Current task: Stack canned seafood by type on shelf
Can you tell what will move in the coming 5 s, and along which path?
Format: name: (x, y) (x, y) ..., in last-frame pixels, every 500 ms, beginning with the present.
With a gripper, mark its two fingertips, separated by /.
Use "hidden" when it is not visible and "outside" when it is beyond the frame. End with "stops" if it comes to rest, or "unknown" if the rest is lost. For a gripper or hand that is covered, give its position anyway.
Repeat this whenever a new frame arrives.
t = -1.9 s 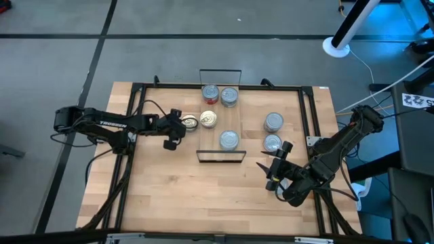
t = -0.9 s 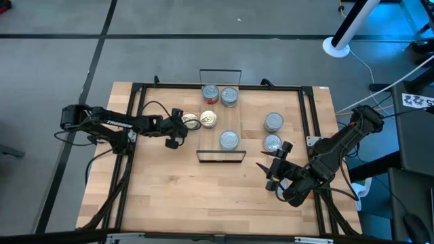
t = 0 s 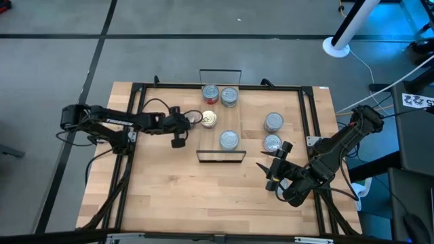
gold-lid can with blue label: (189, 121) (189, 128) (188, 136) (188, 143) (195, 127) (202, 115) (206, 116) (207, 114) (209, 116) (210, 119) (210, 121)
robot's left gripper: (188, 127)/(188, 127) (187, 131)/(187, 131) (187, 138)/(187, 138) (186, 146)/(186, 146) (187, 132)/(187, 132) (201, 119)/(201, 119) (205, 120)/(205, 120) (207, 122)/(207, 122) (208, 126)/(208, 126) (209, 128)/(209, 130) (210, 127)/(209, 131)

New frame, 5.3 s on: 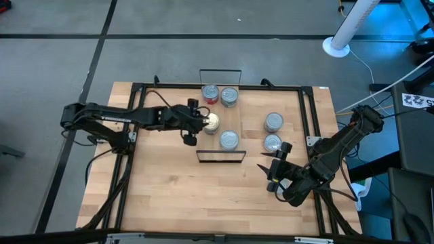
robot's right gripper: (258, 164)/(262, 154) (269, 151)/(272, 141) (267, 149)/(269, 139) (265, 151)/(268, 143) (266, 152)/(268, 143) (267, 148)/(268, 144) (267, 148)/(268, 145) (266, 148)/(267, 146) (265, 148)/(265, 148) stops

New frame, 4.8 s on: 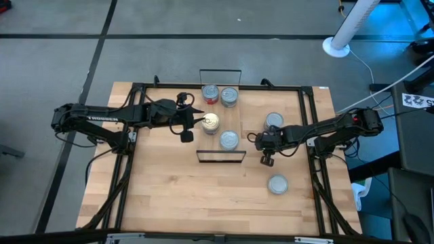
silver-lid can with red label: hidden hidden (258, 141) (260, 141) (260, 141) (260, 141) (260, 141) (260, 141) (259, 142) (258, 148) (258, 157)
robot's left gripper: (205, 113)/(205, 118) (205, 113)/(205, 118) (205, 113)/(205, 118) (205, 113)/(205, 118) (205, 113)/(205, 118) (205, 113)/(205, 118) (205, 114)/(205, 119) (213, 119)/(213, 124) (221, 130)/(221, 136) (220, 142)/(219, 148) (226, 165)/(225, 170)
robot's right gripper: (264, 148)/(264, 148) (262, 147)/(262, 147) (257, 144)/(257, 144) (258, 144)/(258, 144) (258, 143)/(258, 143) (258, 142)/(258, 142) (258, 141)/(258, 141) (258, 141)/(258, 141) (259, 144)/(259, 144) (259, 151)/(259, 151) (260, 161)/(260, 161)

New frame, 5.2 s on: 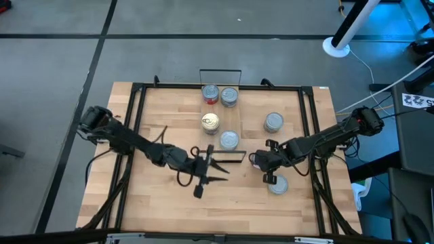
silver-lid can with red label: (258, 161) (257, 173) (257, 177) (256, 178) (253, 180) (251, 181) (250, 182) (249, 183) (248, 185) (248, 192) hidden
robot's left gripper: (229, 174)/(228, 180) (245, 196)/(244, 202) (254, 188)/(254, 199) (254, 181)/(253, 195) (253, 181)/(250, 194) (252, 182)/(249, 194) (250, 181)/(248, 193) (250, 182)/(248, 191) (249, 185)/(248, 191) (248, 193)/(246, 200) (239, 169)/(238, 177)
robot's right gripper: (261, 165)/(261, 165) (259, 177)/(259, 177) (260, 181)/(260, 181) (258, 182)/(258, 182) (257, 183)/(257, 183) (254, 184)/(254, 184) (252, 185)/(252, 185) (251, 186)/(251, 186) (251, 186)/(251, 185) (259, 194)/(258, 185) (266, 182)/(265, 173)

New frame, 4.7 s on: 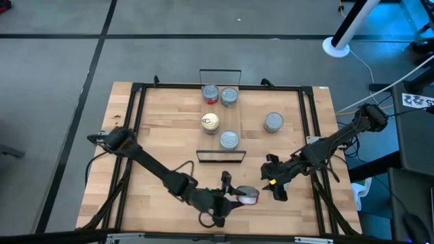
silver-lid can with red label: (248, 195) hidden hidden hidden hidden hidden hidden hidden hidden hidden (212, 94)
robot's left gripper: (246, 195)/(245, 203) (232, 140)/(233, 148) (212, 93)/(212, 100) (210, 88)/(210, 95) (212, 88)/(211, 94) (213, 89)/(211, 95) (213, 89)/(211, 95) (214, 91)/(212, 97) (215, 91)/(212, 97) (214, 90)/(211, 95) (210, 91)/(206, 96)
robot's right gripper: (262, 190)/(261, 180) (265, 180)/(264, 171) (263, 177)/(263, 167) (261, 174)/(262, 164) (260, 170)/(261, 161) stops

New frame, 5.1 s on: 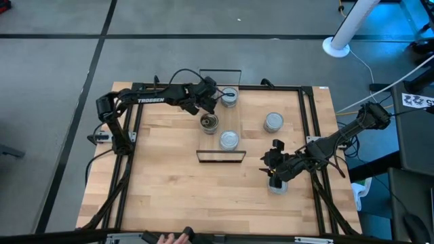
robot's left gripper: (210, 92)/(206, 97) (210, 91)/(207, 96) (210, 92)/(207, 97) (210, 91)/(207, 97) (213, 89)/(208, 96) (215, 91)/(209, 99) (215, 92)/(209, 98) (209, 84)/(203, 91) (201, 74)/(198, 84) (198, 84)/(199, 94) (203, 96)/(206, 107)
robot's right gripper: (260, 169)/(261, 160) (260, 169)/(261, 160) (260, 169)/(261, 160) (260, 169)/(261, 160) (260, 169)/(261, 160) (260, 169)/(261, 160) (260, 169)/(261, 160) (261, 173)/(262, 163) (270, 162)/(271, 153) (275, 136)/(278, 127) (279, 128)/(281, 119)

